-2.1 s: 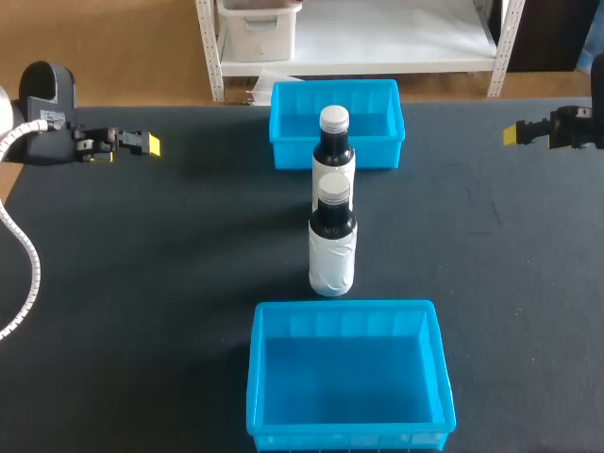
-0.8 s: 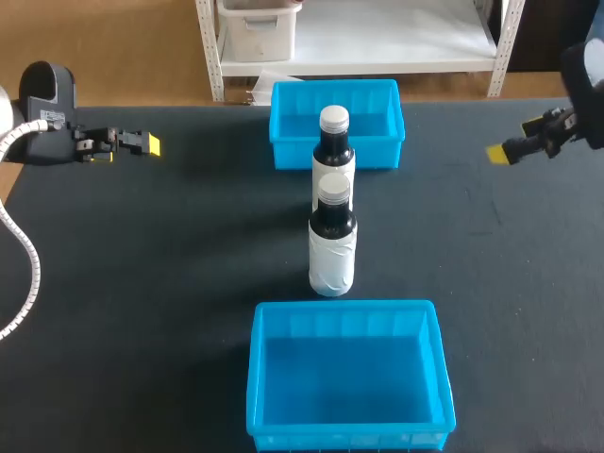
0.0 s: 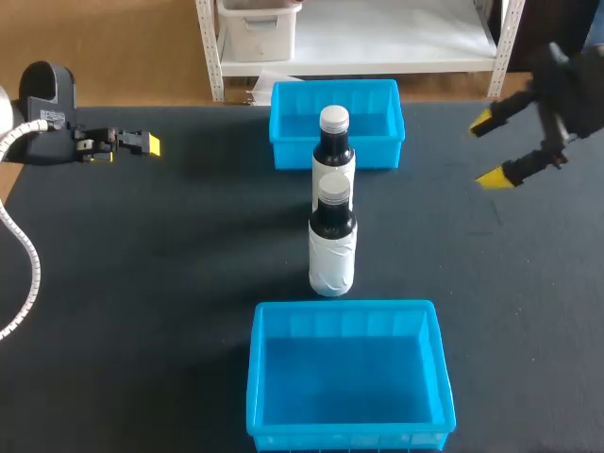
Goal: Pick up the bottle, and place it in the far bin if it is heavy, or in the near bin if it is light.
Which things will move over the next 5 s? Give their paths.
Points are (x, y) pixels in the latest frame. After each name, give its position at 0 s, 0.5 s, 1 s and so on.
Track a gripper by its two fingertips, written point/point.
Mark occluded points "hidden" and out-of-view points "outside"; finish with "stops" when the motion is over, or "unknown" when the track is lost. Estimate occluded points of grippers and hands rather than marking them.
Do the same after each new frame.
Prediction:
robot's right gripper: (482, 180)/(474, 134) (430, 200)/(411, 158) (388, 223)/(378, 178) (359, 226)/(350, 180) (341, 228)/(336, 184) (326, 228)/(323, 186) (325, 231)/(324, 189) (324, 231)/(322, 191) (322, 231)/(321, 193) (323, 228)/(322, 200) (324, 227)/(322, 202)

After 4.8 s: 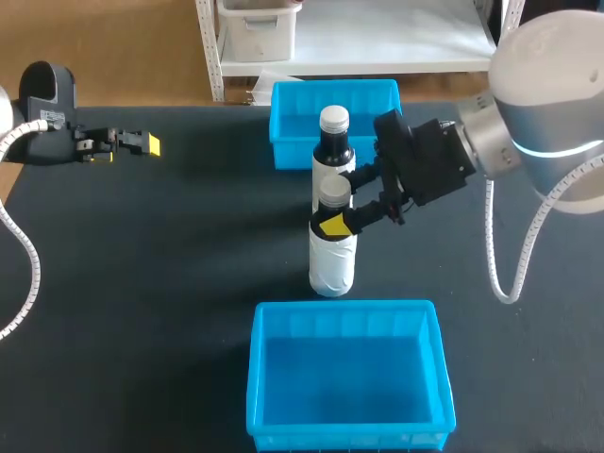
dark bottle with white label and cap: (333, 240) (333, 240) (333, 240) (333, 239) (334, 230) (345, 213) (371, 194) (403, 187) (430, 160) (457, 128) (483, 96)
robot's right gripper: (324, 228)/(322, 201) (323, 224)/(322, 203) (323, 222)/(322, 201) (323, 222)/(322, 201) (323, 216)/(321, 195) (333, 195)/(331, 174) (359, 175)/(358, 153) (393, 164)/(391, 141) (434, 165)/(433, 143) (471, 126)/(469, 106) (483, 75)/(483, 56)

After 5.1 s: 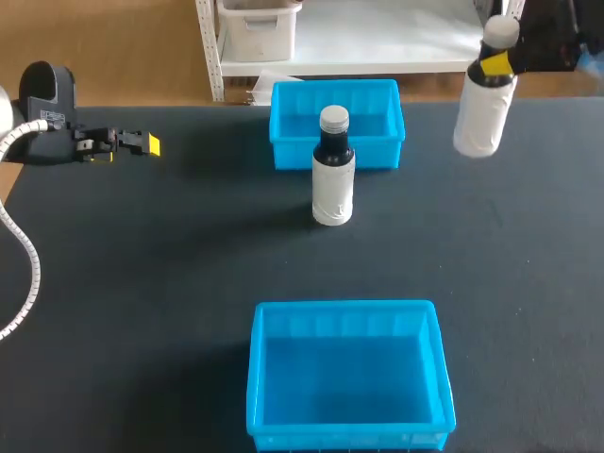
dark bottle with white label and cap: (488, 90) (462, 63) (424, 56) (391, 53) (362, 55) (341, 60) (326, 68) (316, 77) (312, 87) (309, 92) (308, 93)
robot's right gripper: (482, 67)/(482, 48) (455, 41)/(455, 23) (415, 32)/(416, 15) (384, 34)/(383, 18) (352, 36)/(351, 20) (330, 42)/(330, 27) (313, 49)/(315, 33) (304, 60)/(307, 44) (302, 68)/(306, 52) (297, 72)/(302, 57) (295, 74)/(300, 59)

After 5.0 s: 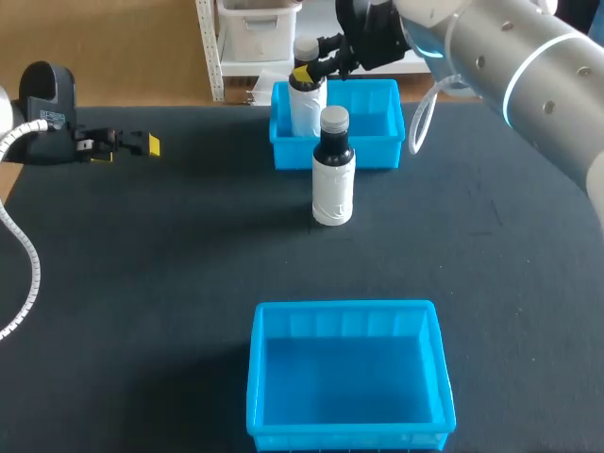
robot's right gripper: (295, 74)/(300, 59) (296, 80)/(308, 49) (345, 78)/(351, 51) (411, 78)/(406, 55) (418, 105)/(408, 81) (395, 128)/(387, 100) (368, 141)/(366, 109) (351, 152)/(352, 117) (337, 156)/(337, 120) (329, 158)/(328, 124) (324, 159)/(322, 125)

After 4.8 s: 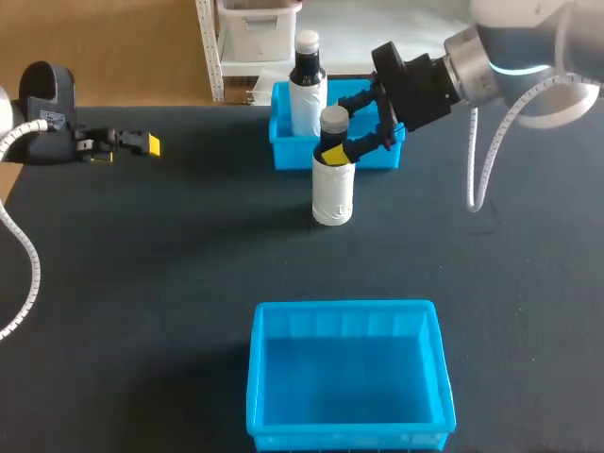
dark bottle with white label and cap: (333, 169) (333, 169) (333, 169) (333, 169) (337, 165) (346, 155) (356, 146) (376, 136) (411, 127) (425, 109) (424, 86)
robot's right gripper: (325, 158)/(323, 124) (324, 157)/(323, 128) (324, 155)/(322, 132) (323, 151)/(322, 135) (325, 150)/(324, 134) (327, 143)/(326, 126) (336, 129)/(335, 112) (361, 114)/(359, 97) (399, 105)/(399, 88) (432, 96)/(434, 79) (443, 71)/(446, 54)

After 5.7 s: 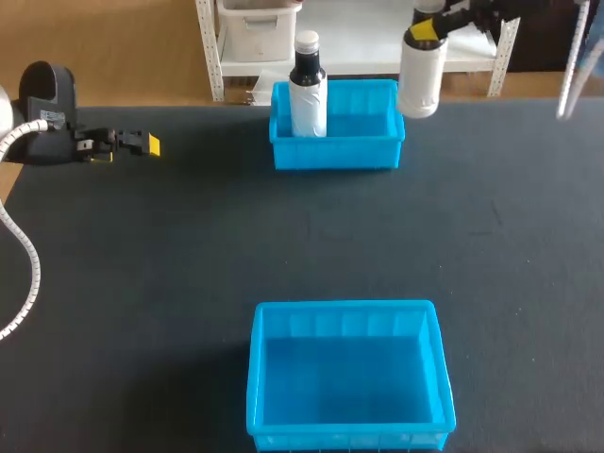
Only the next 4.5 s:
dark bottle with white label and cap: (423, 53) (394, 39) (372, 48) (365, 66) (364, 74) (362, 81) (362, 85) (362, 89) stops
robot's right gripper: (414, 32)/(417, 16) (384, 19)/(386, 3) (362, 30)/(364, 15) (355, 46)/(357, 31) (355, 55)/(358, 40) (353, 62)/(356, 47) (352, 66)/(355, 52) (351, 71)/(354, 57) (351, 72)/(355, 59) (351, 77)/(359, 53)

